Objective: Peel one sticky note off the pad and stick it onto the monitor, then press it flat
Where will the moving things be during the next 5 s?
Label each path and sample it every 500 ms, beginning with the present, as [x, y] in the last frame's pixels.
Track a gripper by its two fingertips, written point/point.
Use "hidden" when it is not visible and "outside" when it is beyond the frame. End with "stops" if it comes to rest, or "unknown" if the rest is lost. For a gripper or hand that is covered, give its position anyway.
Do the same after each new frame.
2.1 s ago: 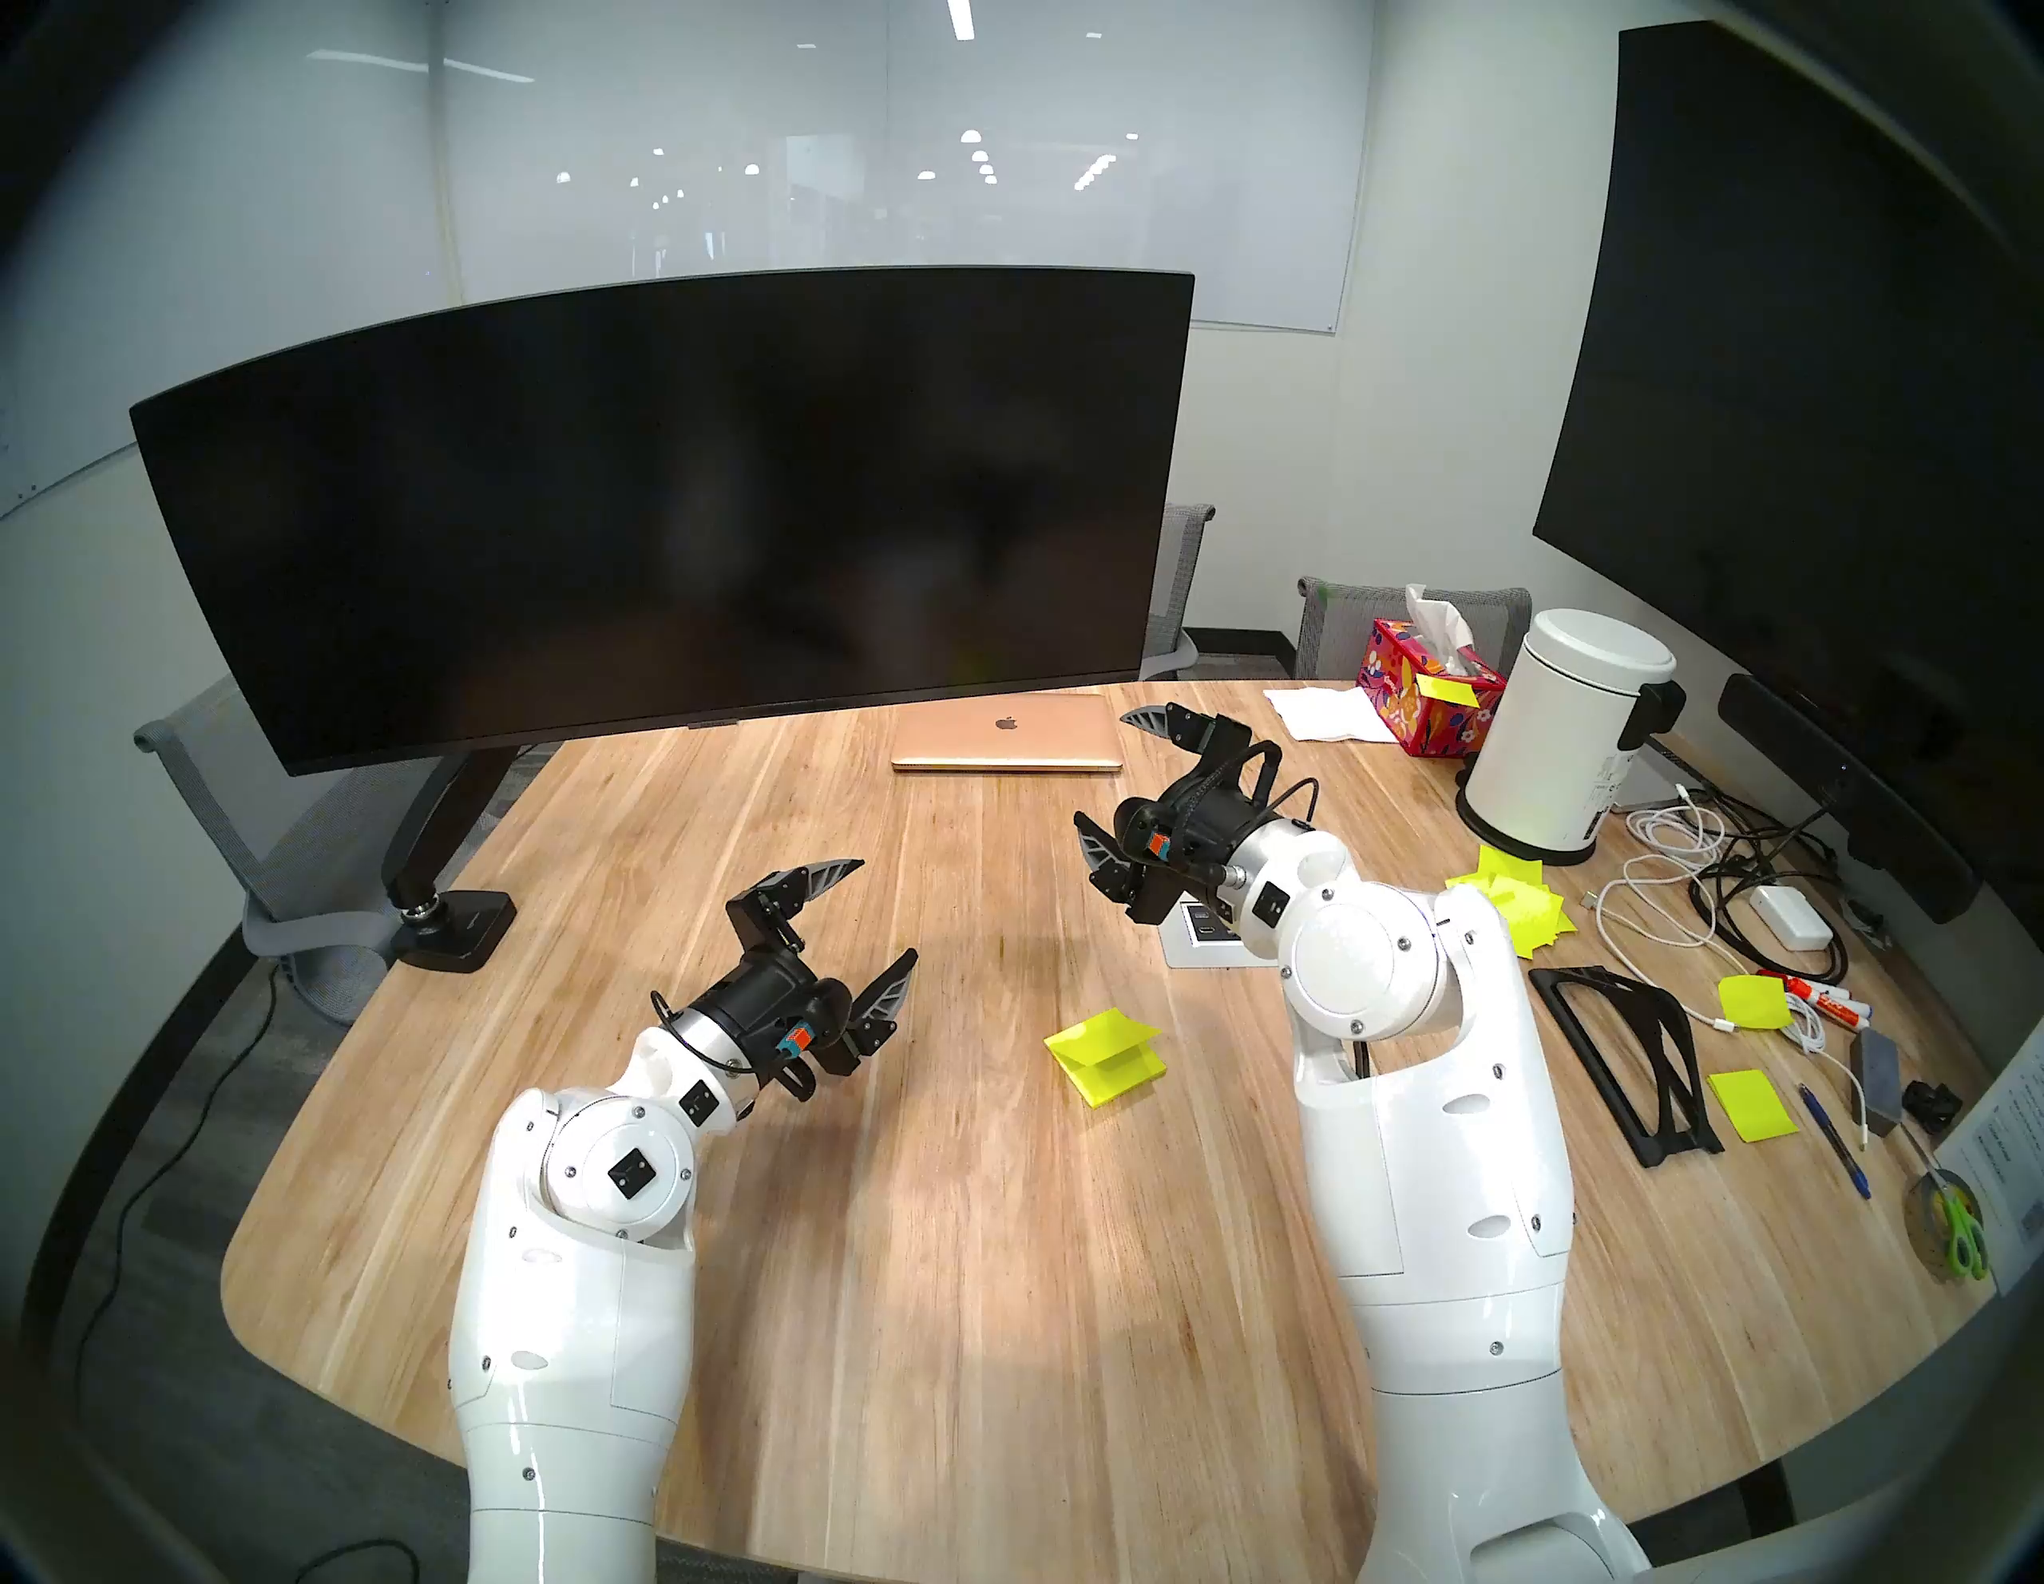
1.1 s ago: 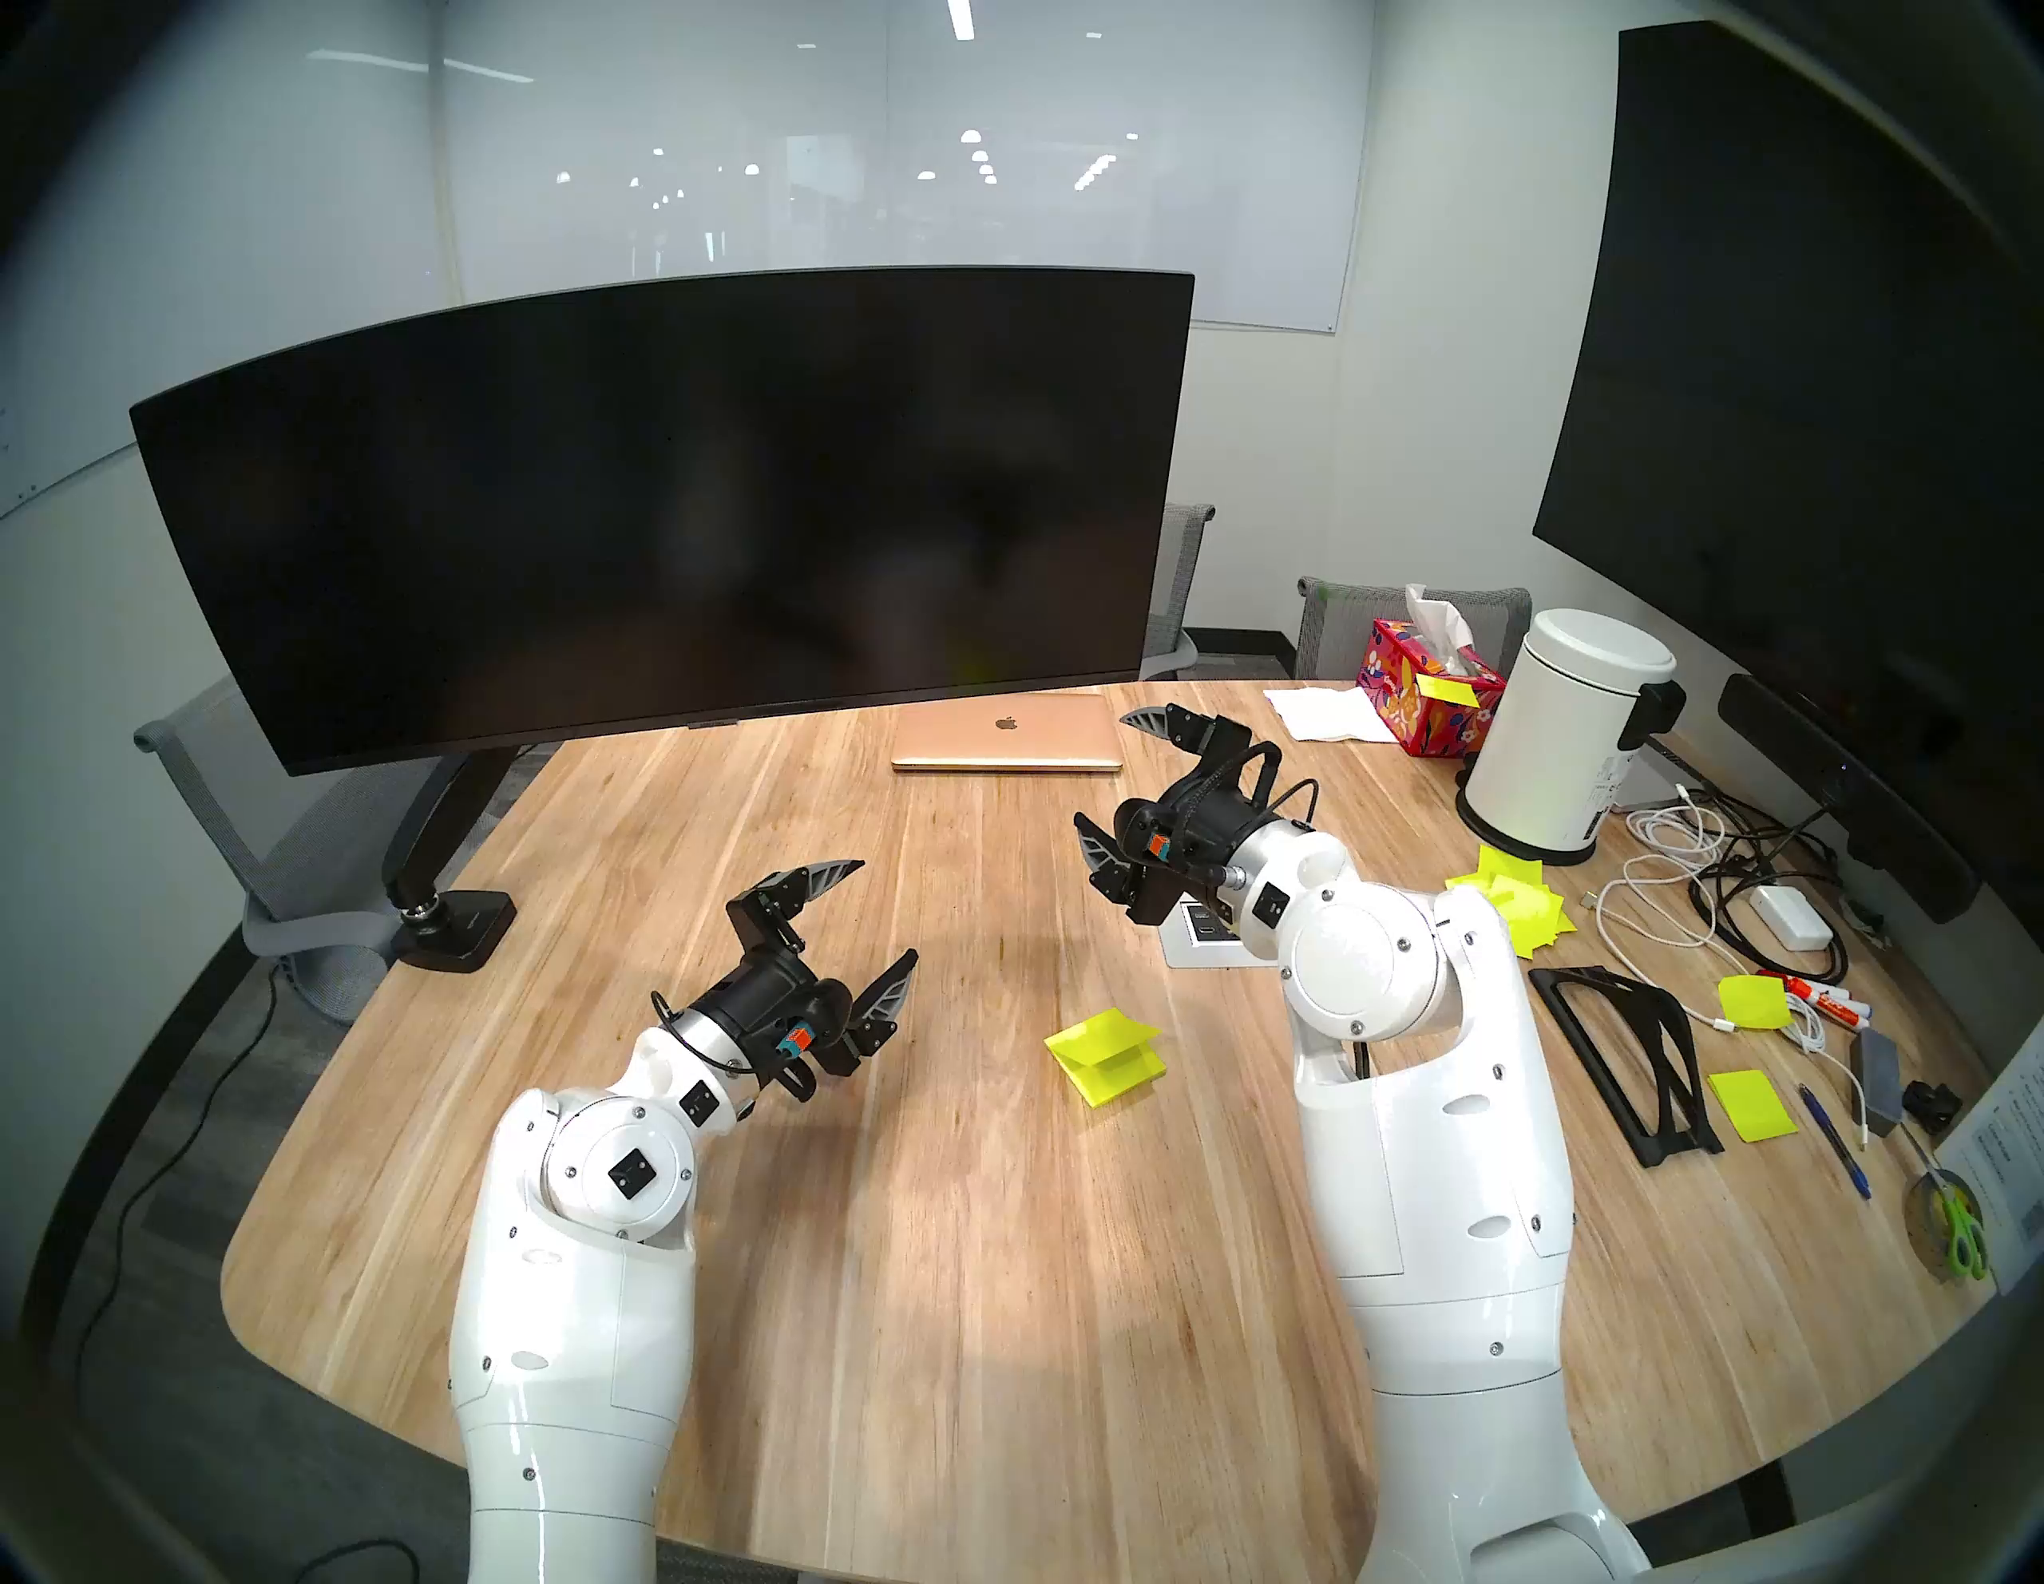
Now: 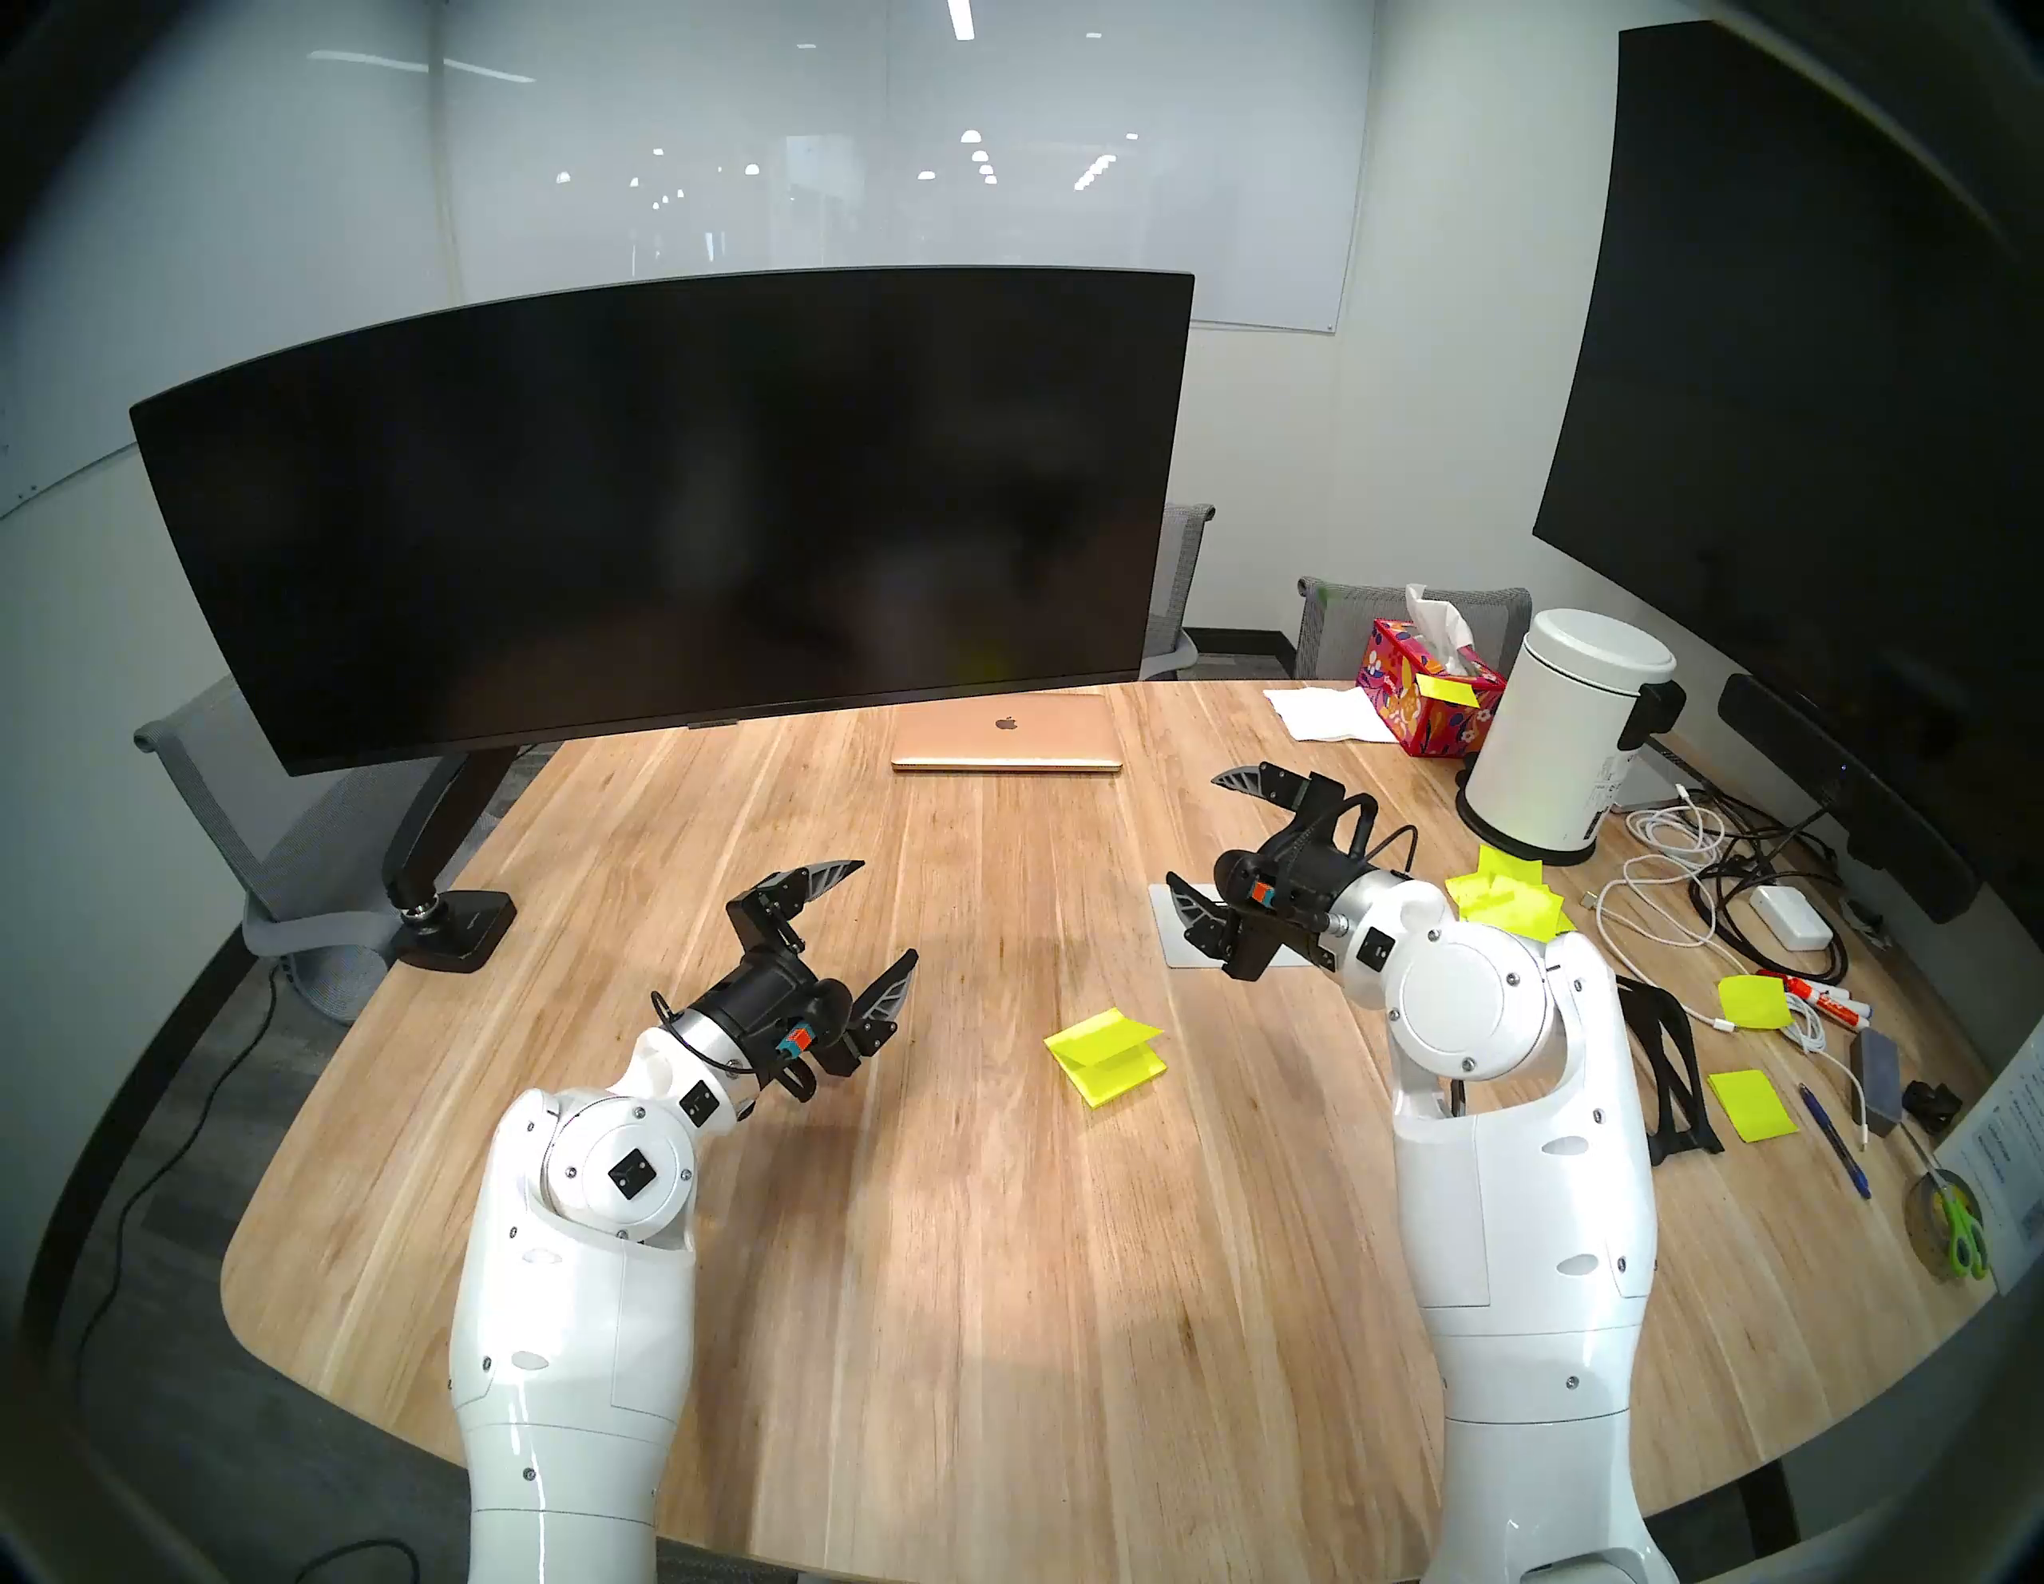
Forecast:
robot's right gripper: [1217, 783]/[1176, 874] [1228, 811]/[1193, 907] [1226, 841]/[1199, 937] [1213, 854]/[1192, 950] [1212, 873]/[1195, 972] [1216, 907]/[1205, 1006] [1204, 922]/[1204, 1019] [1181, 926]/[1188, 1026] [1166, 938]/[1176, 1038] [1146, 948]/[1160, 1046] [1138, 954]/[1152, 1051]

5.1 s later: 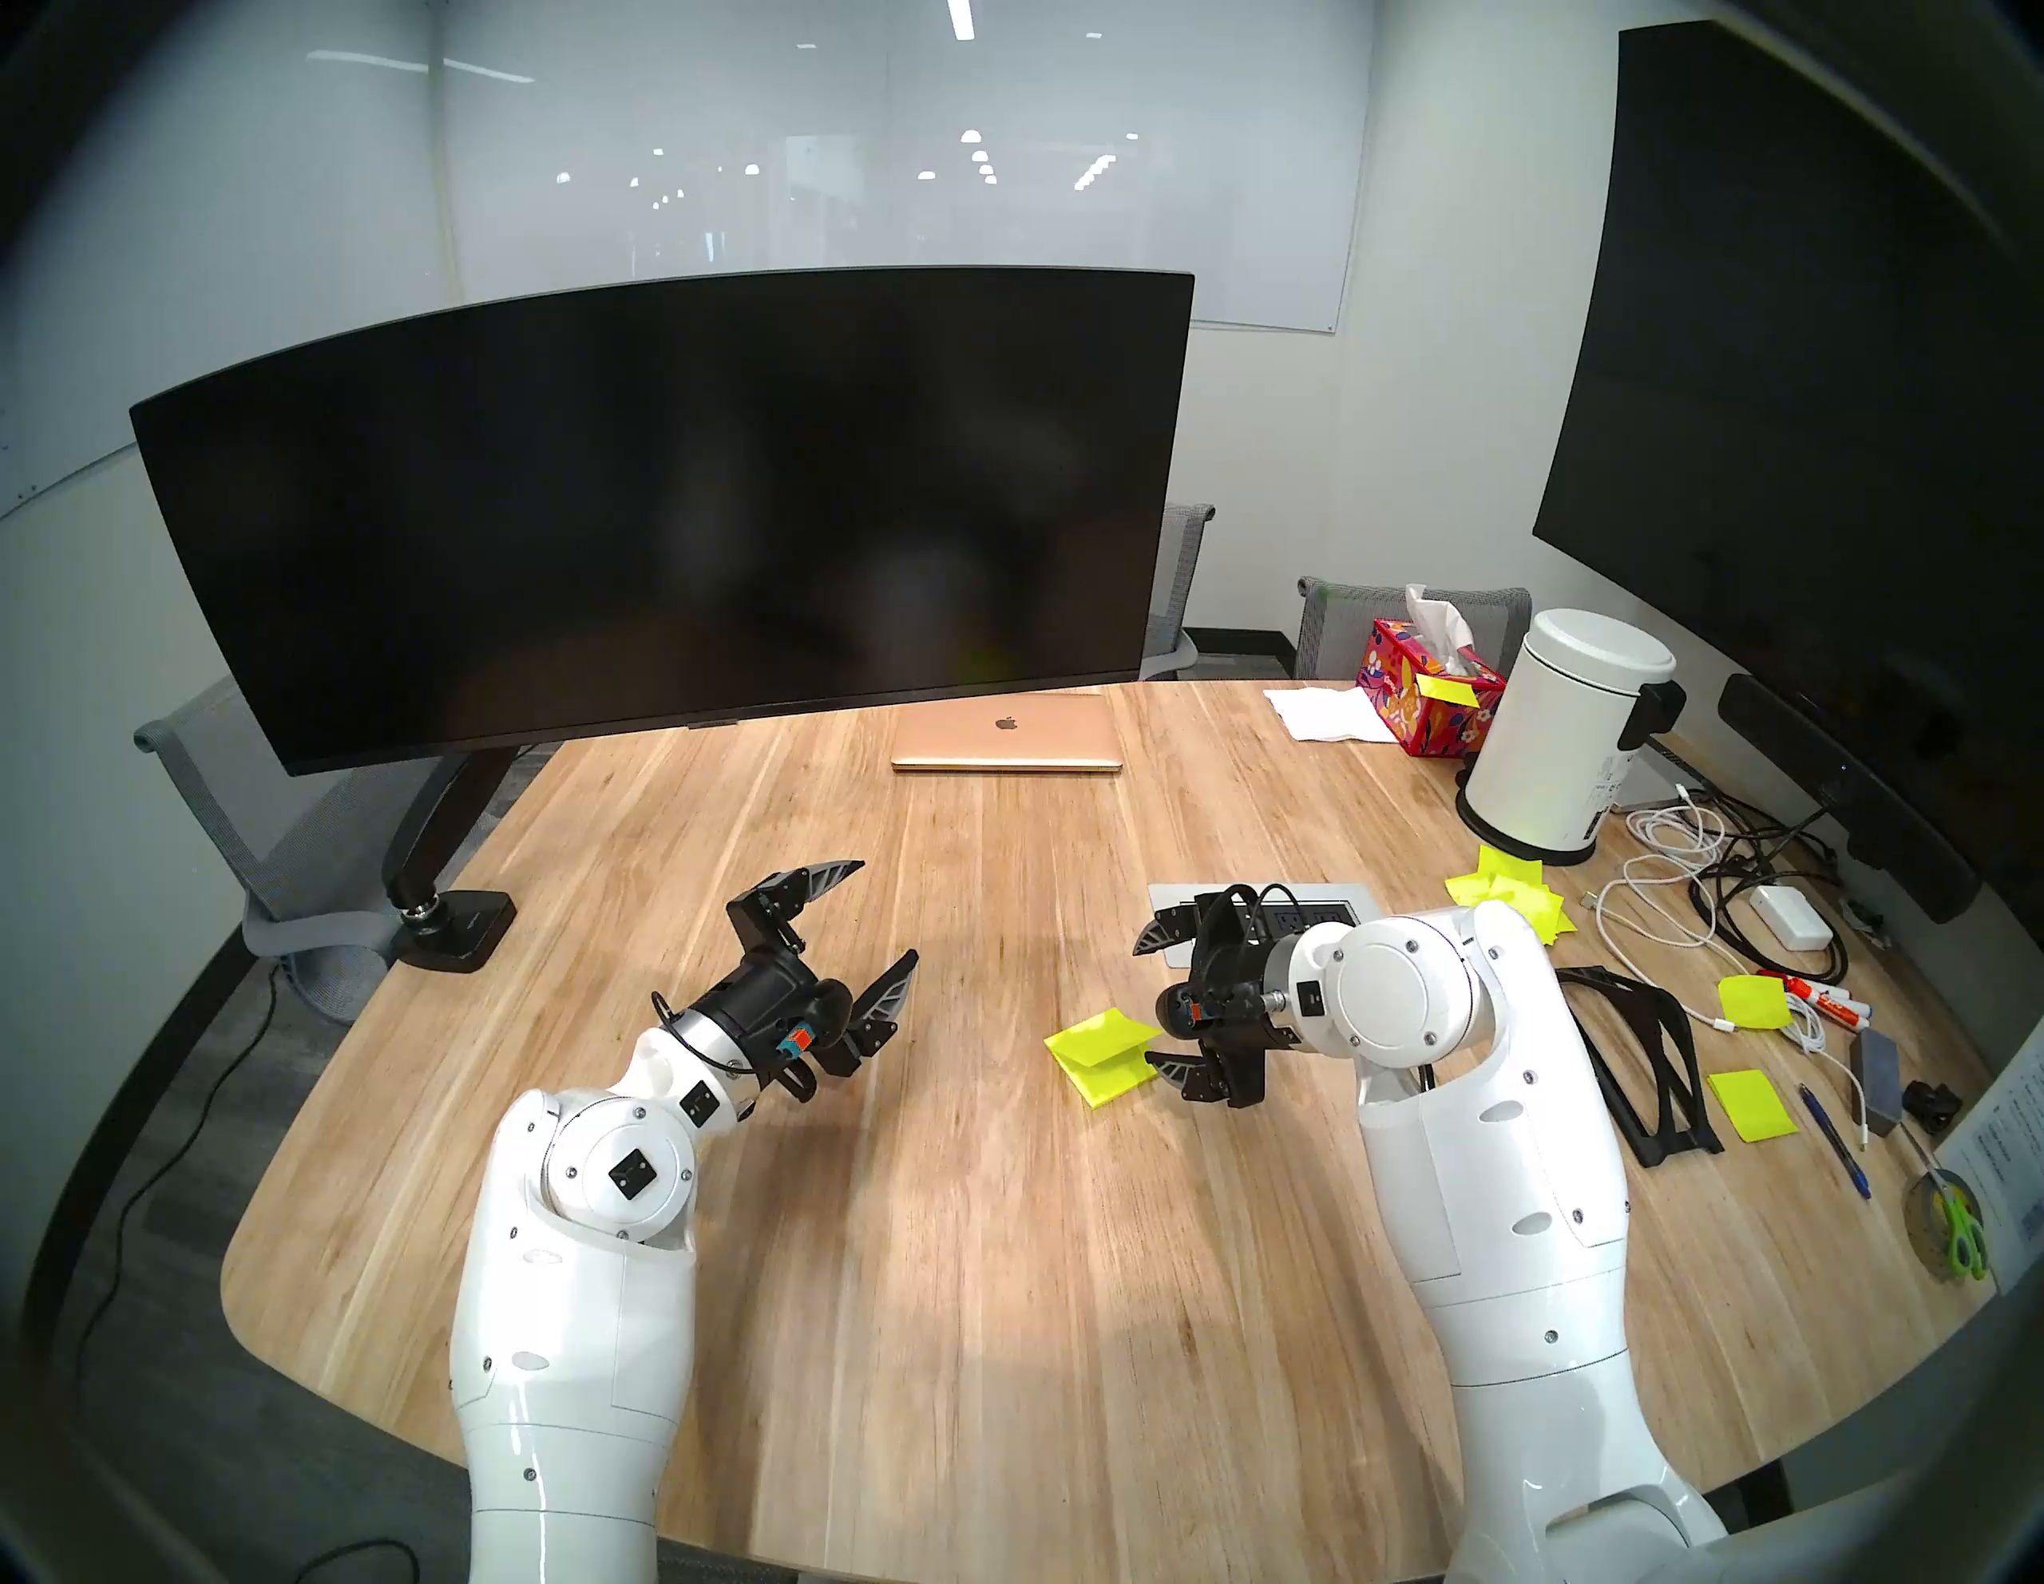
yellow sticky note pad: [1105, 1057] [1105, 1057] [1105, 1057] [1105, 1057] [1105, 1057] [1102, 1056] [1099, 1054] [1090, 1056] [1076, 1060] [1070, 1054] [1064, 1049]
robot's left gripper: [866, 862]/[914, 946] [866, 862]/[914, 946] [866, 862]/[914, 946] [866, 862]/[914, 946] [866, 862]/[914, 946] [866, 862]/[914, 946] [866, 862]/[914, 946] [866, 862]/[914, 946] [867, 862]/[914, 947] [867, 892]/[907, 978] [860, 965]/[861, 969]
robot's right gripper: [1137, 952]/[1151, 1049] [1122, 957]/[1139, 1052] [1118, 961]/[1135, 1055] [1107, 959]/[1126, 1052] [1103, 957]/[1122, 1050] [1102, 968]/[1122, 1058] [1105, 1008]/[1106, 1011] [1093, 1013]/[1093, 1016] stops

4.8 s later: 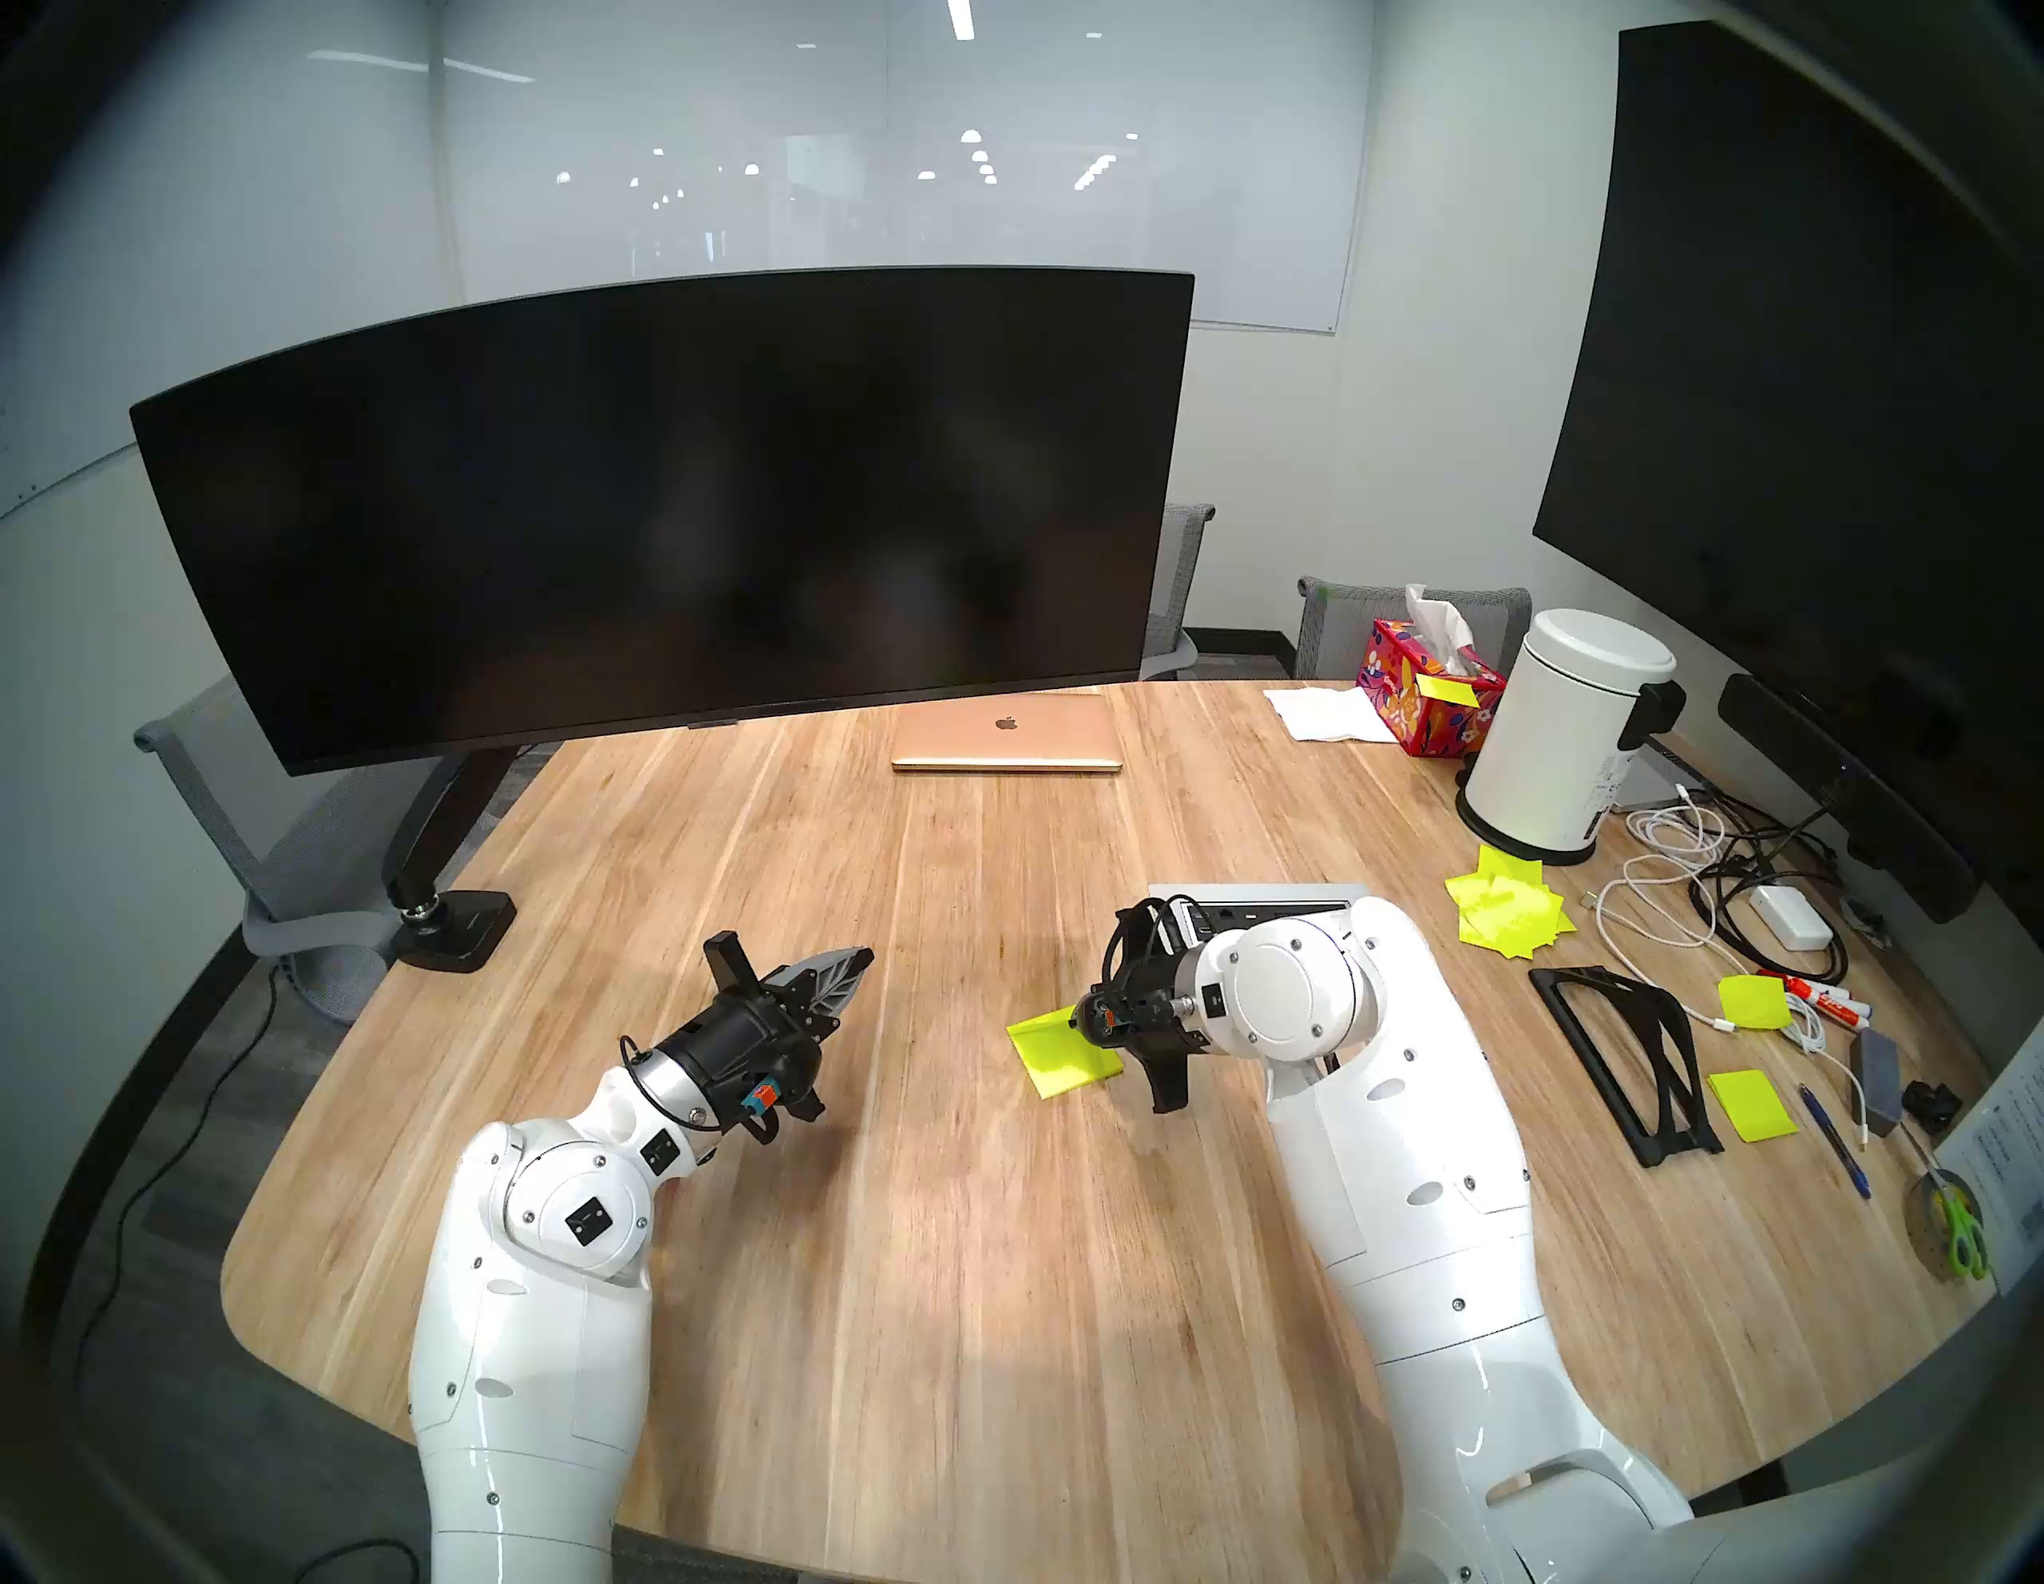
yellow sticky note pad: [1067, 1051] [1059, 1046] [1051, 1041] [1042, 1040] [1034, 1039] [1024, 1038] [1012, 1038] [1000, 1038] [1001, 1029] stops
robot's left gripper: [855, 922]/[881, 977] [840, 986]/[841, 989] [842, 1047]/[843, 1051] [853, 1042]/[854, 1045] [886, 1018]/[886, 1022] [901, 1016]/[902, 1020] [912, 1053]/[912, 1057] [923, 1027]/[924, 1031] [928, 1030]/[928, 1033] [929, 1046]/[929, 1050] [931, 1051]/[932, 1055]
robot's right gripper: [1076, 1015]/[1077, 1018] [1075, 1021]/[1076, 1024] [1065, 1030]/[1066, 1033] [1057, 1029]/[1058, 1033] [1047, 1030]/[1048, 1033] [1039, 1029]/[1039, 1032] [1029, 1018]/[1029, 1022] [1014, 1027]/[1014, 1031] [1006, 1027]/[1006, 1030] [1008, 1008]/[1008, 1011] [1013, 982]/[1013, 985]

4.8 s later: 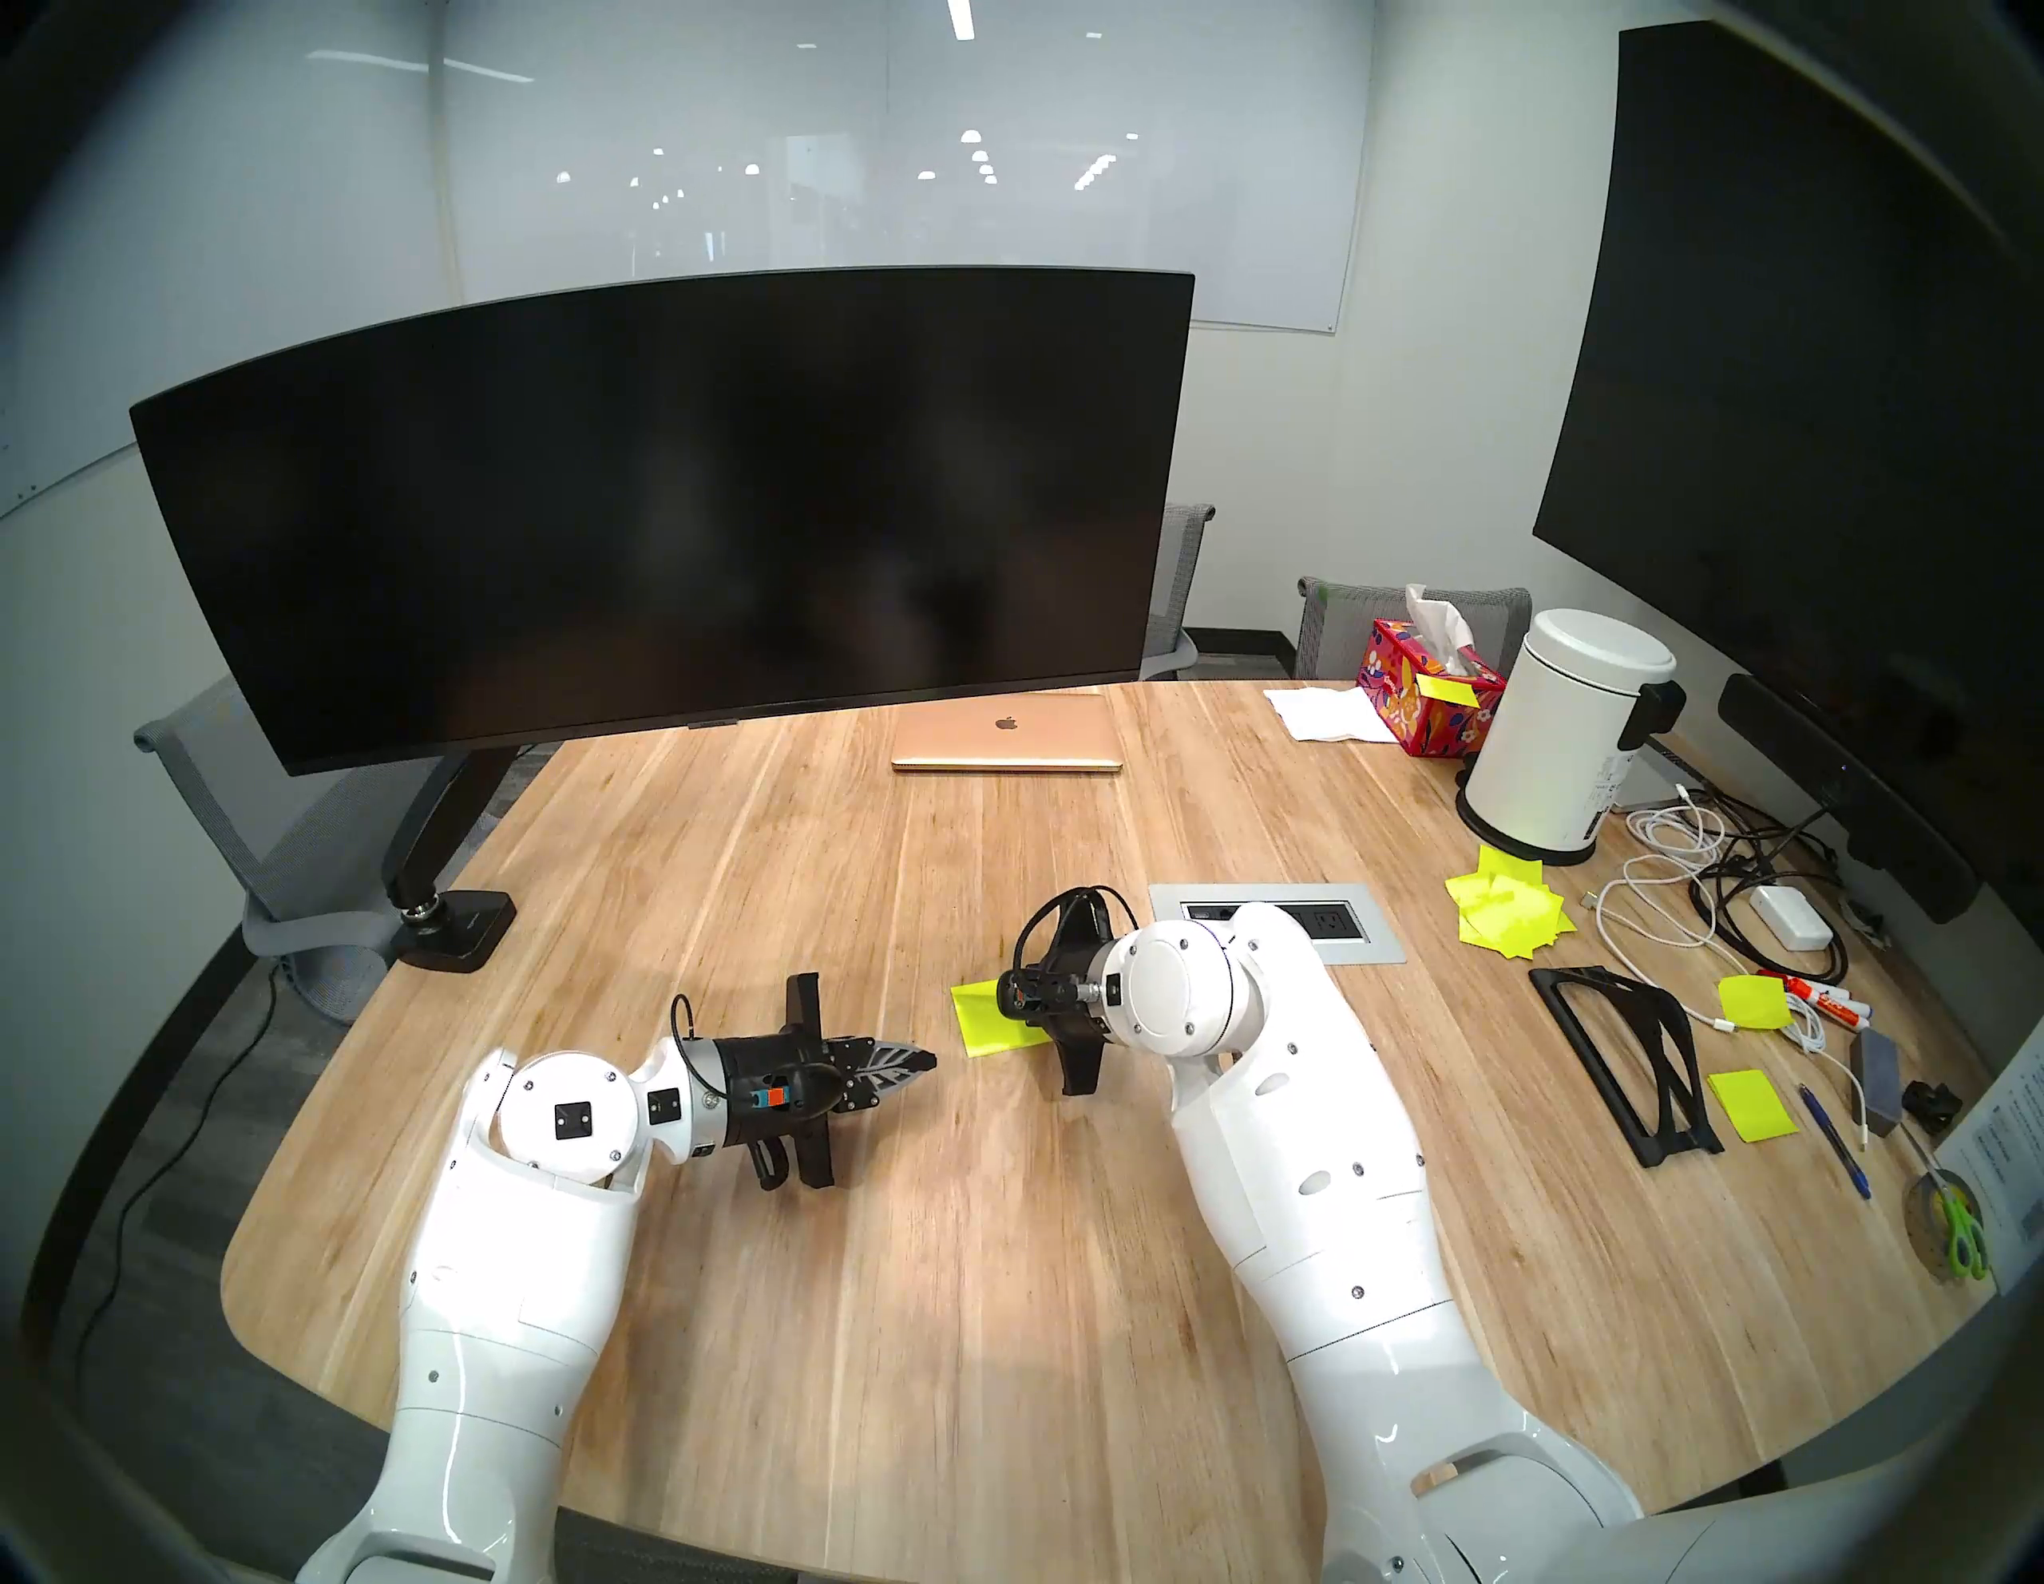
robot's left gripper: [933, 1053]/[934, 1057] [918, 1047]/[918, 1051] [910, 1022]/[910, 1026] [950, 1033]/[950, 1037] [959, 1056]/[959, 1059] [969, 1037]/[969, 1040] [962, 1038]/[962, 1041] [960, 1032]/[961, 1036] [955, 1023]/[955, 1027] [950, 1012]/[950, 1015] [948, 1008]/[948, 1012]

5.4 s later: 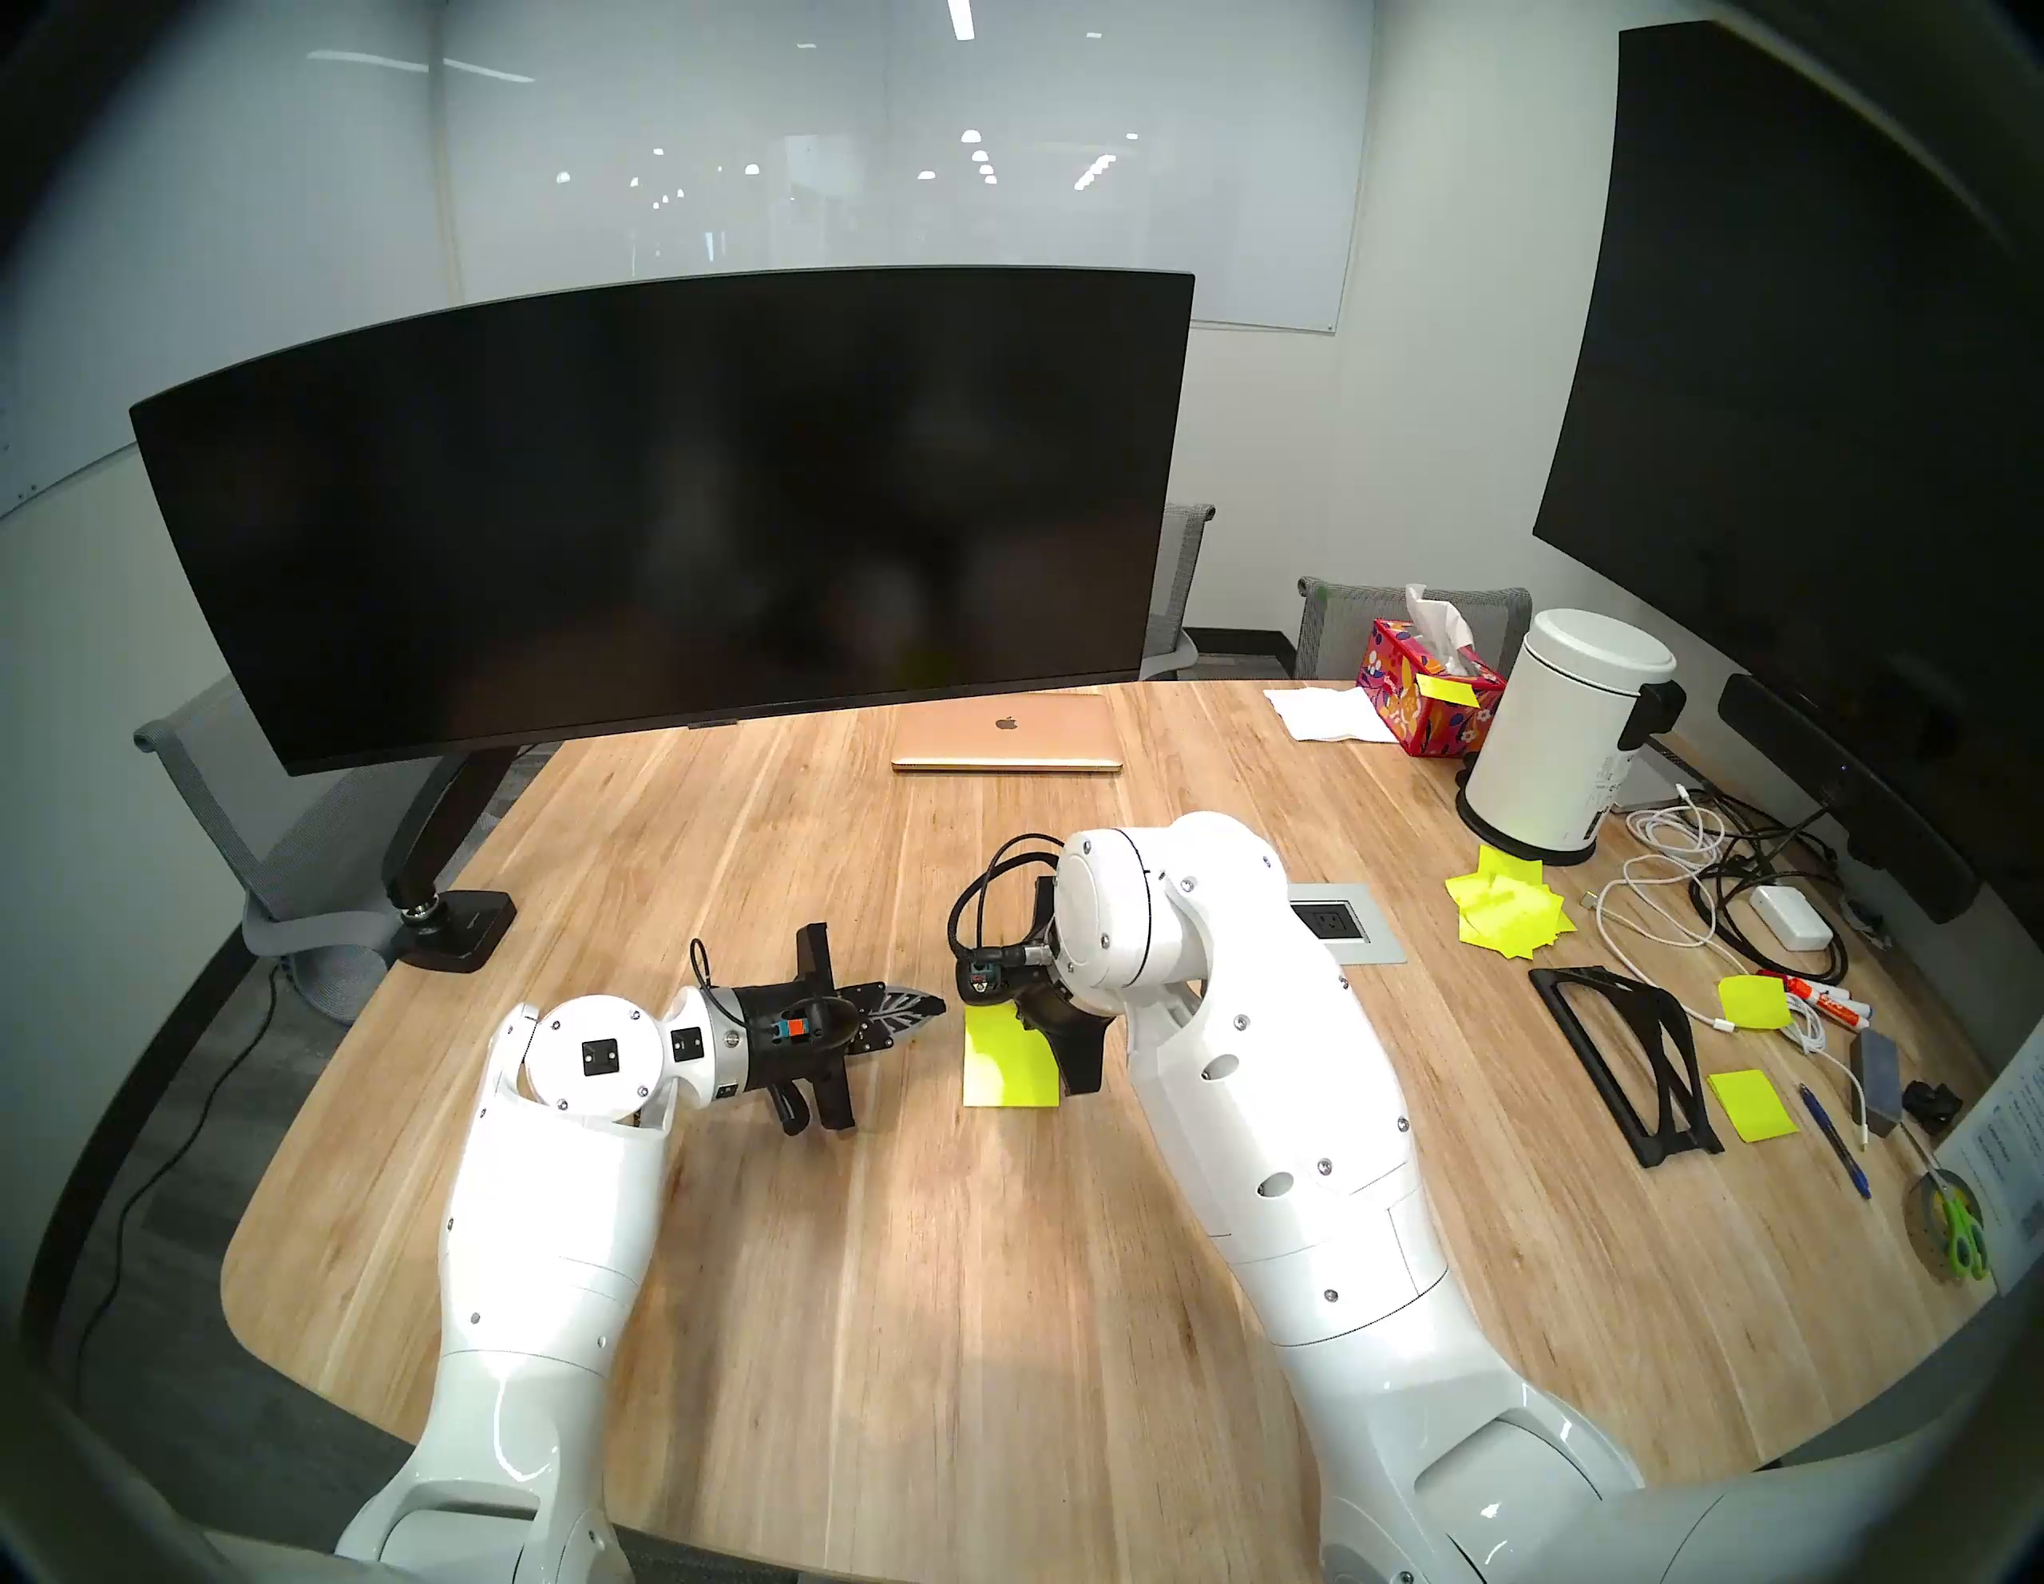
yellow sticky note pad: [1012, 1054] [999, 1047] [993, 1044] [990, 1031] [996, 1039] [994, 1043] [996, 1022] [1005, 995] [1018, 984] [1039, 1025] [1044, 1039]
robot's left gripper: [942, 999]/[942, 1003] [937, 1003]/[938, 1007] [927, 1003]/[928, 1007] [934, 1008]/[934, 1011] [938, 994]/[939, 997] [917, 975]/[918, 978] [883, 988]/[884, 992] [868, 984]/[869, 987] [870, 974]/[870, 977] [870, 980]/[871, 983] [867, 1002]/[868, 1005]
robot's right gripper: [1025, 1006]/[1026, 1009] [1009, 994]/[1009, 998] [1001, 1006]/[1001, 1009] [1000, 975]/[1000, 979] [1010, 995]/[1010, 998] [1009, 1015]/[1009, 1018] [995, 1010]/[995, 1014] [1022, 976]/[1022, 979] [1034, 985]/[1034, 988] [1056, 1032]/[1057, 1035] [1058, 1038]/[1059, 1041]

